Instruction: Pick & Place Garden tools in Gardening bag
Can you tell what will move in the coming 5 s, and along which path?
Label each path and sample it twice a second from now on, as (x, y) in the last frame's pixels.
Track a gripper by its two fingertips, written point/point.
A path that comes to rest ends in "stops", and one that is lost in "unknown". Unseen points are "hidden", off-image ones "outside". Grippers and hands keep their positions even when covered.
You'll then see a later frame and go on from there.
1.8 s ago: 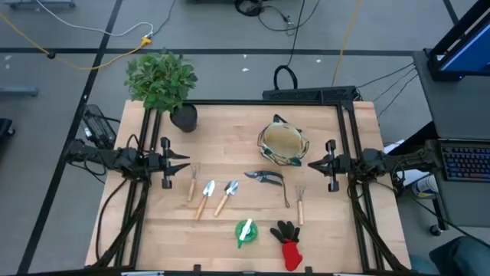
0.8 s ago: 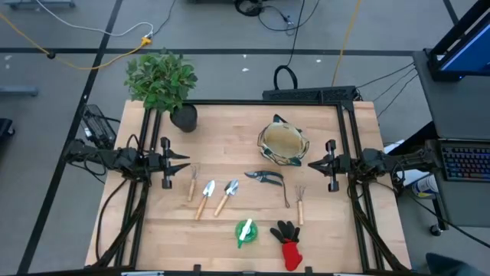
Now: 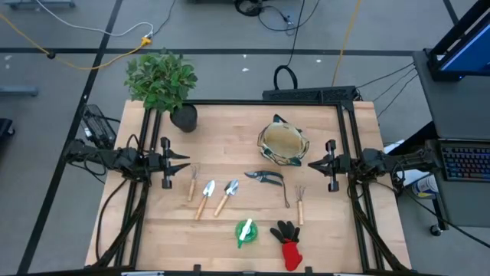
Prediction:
robot's left gripper: (190, 158)/(190, 164) (190, 158)/(190, 164) (190, 158)/(190, 164) (190, 158)/(190, 164) (190, 158)/(190, 164) (190, 158)/(190, 164) (190, 158)/(190, 164) (190, 158)/(190, 164) (190, 158)/(190, 163) (190, 165)/(188, 170) (201, 186)/(198, 191)
robot's right gripper: (308, 165)/(308, 165) (308, 165)/(308, 165) (308, 165)/(308, 165) (308, 165)/(308, 165) (308, 165)/(308, 165) (308, 165)/(308, 165) (308, 165)/(308, 165) (309, 164)/(309, 164) (319, 152)/(319, 152) (314, 158)/(314, 154) (288, 197)/(285, 191)

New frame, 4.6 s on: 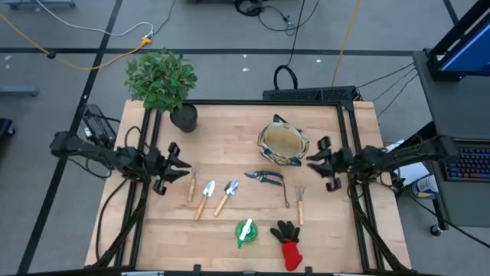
green spray bottle: (246, 232) (246, 232) (246, 232) (246, 232) (246, 232) (245, 231) (243, 229) (249, 217) (268, 175) (285, 147) (291, 144)
robot's left gripper: (192, 169)/(190, 174) (203, 189)/(200, 194) (208, 194)/(205, 200) (208, 195)/(205, 201) (208, 195)/(205, 201) (208, 195)/(205, 201) (208, 195)/(205, 201) (208, 194)/(206, 200) (208, 194)/(206, 200) (209, 192)/(207, 198) (209, 190)/(207, 196)
robot's right gripper: (307, 164)/(306, 159) (282, 202)/(279, 196) (259, 218)/(253, 207) (250, 229)/(243, 219) (249, 230)/(243, 220) (248, 228)/(243, 221) (246, 224)/(244, 222) (248, 216)/(247, 214) (269, 170)/(269, 167) (288, 137)/(289, 135) (293, 138)/(295, 136)

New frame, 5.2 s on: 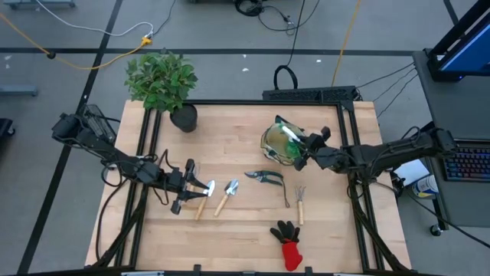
green spray bottle: (292, 143) (296, 144) (293, 143) (291, 142) (283, 143) (276, 145) (274, 147) (276, 147) (277, 148) (277, 151) (275, 159)
fabric gardening bag: (286, 143) (292, 145) (291, 145) (291, 146) (286, 146) (282, 146) (281, 147) (281, 147) (280, 147) (280, 150) (277, 157)
robot's left gripper: (209, 190)/(208, 196) (211, 180)/(210, 186) (234, 176)/(234, 185) (261, 160)/(261, 172) (263, 156)/(263, 168) (263, 145)/(266, 156) (262, 142)/(264, 154) (261, 147)/(262, 159) (266, 140)/(265, 153) (275, 143)/(271, 154) (275, 145)/(271, 156)
robot's right gripper: (294, 138)/(295, 137) (298, 139)/(300, 138) (295, 142)/(296, 140) (293, 138)/(295, 137) (284, 137)/(286, 136) (280, 140)/(281, 139) (273, 148)/(277, 144) (273, 152)/(278, 144) (282, 166)/(284, 156) (285, 166)/(286, 159) (285, 177)/(285, 177)

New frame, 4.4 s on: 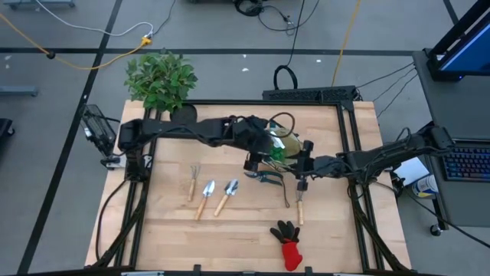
green spray bottle: (277, 150) (275, 157) (273, 165) (270, 169) stops
fabric gardening bag: (280, 149) (278, 156) (275, 163) (273, 168) stops
green-handled pruning shears: (266, 178) (265, 184) (263, 191) (262, 195) stops
robot's left gripper: (273, 143)/(270, 155) (275, 143)/(272, 154) (272, 160)/(266, 170) (269, 161)/(263, 171) (269, 163)/(263, 174) (238, 146)/(236, 159) (212, 154)/(212, 166) (216, 170)/(217, 181) (224, 178)/(224, 189) stops
robot's right gripper: (284, 166)/(285, 158) (285, 172)/(285, 171) (284, 183)/(284, 183) (284, 186)/(284, 186) (284, 188)/(283, 184) (287, 181)/(285, 173) (294, 185)/(292, 176) (298, 195)/(296, 187) (298, 194)/(296, 186) (297, 217)/(295, 210) (294, 236)/(294, 231)

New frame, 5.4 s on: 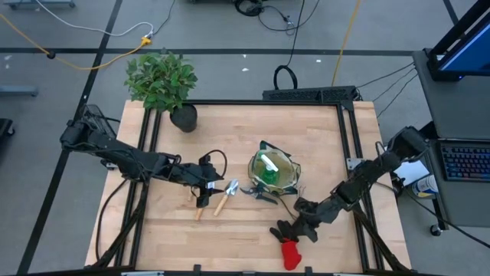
red and black glove: (288, 244) (287, 245) (287, 246) (279, 237) (271, 219) (276, 194) (281, 168) (283, 166) (284, 170) stops
robot's left gripper: (224, 179)/(224, 191) (224, 179)/(224, 191) (224, 179)/(224, 191) (224, 179)/(224, 191) (224, 179)/(223, 191) (224, 179)/(224, 191) (224, 179)/(224, 191) (224, 179)/(224, 191) (224, 179)/(224, 191) (236, 170)/(236, 183) (246, 162)/(246, 175)
robot's right gripper: (290, 235)/(291, 229) (294, 232)/(295, 227) (288, 232)/(289, 227) (284, 229)/(284, 226) (281, 222)/(281, 222) (289, 178)/(289, 177) (289, 157)/(289, 157) (287, 161)/(287, 161) (287, 174)/(287, 174) (287, 181)/(287, 173) (287, 178)/(287, 171)

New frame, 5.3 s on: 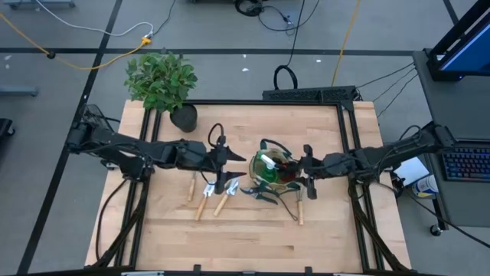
wide wooden-handled trowel: (227, 197) (227, 197) (227, 197) (227, 197) (227, 197) (227, 197) (227, 197) (227, 197) (228, 196) (230, 193) (238, 184)
robot's left gripper: (246, 161)/(246, 174) (257, 170)/(256, 183) (256, 169)/(255, 181) (255, 169)/(254, 182) (241, 168)/(240, 180) (233, 166)/(233, 178) (230, 166)/(232, 177) (225, 187)/(229, 197) (221, 195)/(226, 203) (226, 193)/(227, 195) (237, 179)/(237, 183)
robot's right gripper: (286, 177)/(286, 169) (286, 173)/(286, 169) (286, 175)/(286, 175) (286, 167)/(286, 162) (292, 162)/(292, 153) (300, 193)/(300, 186) (303, 205)/(304, 199) (299, 204)/(300, 197) (299, 204)/(300, 197) (298, 204)/(299, 197) (292, 203)/(290, 195)

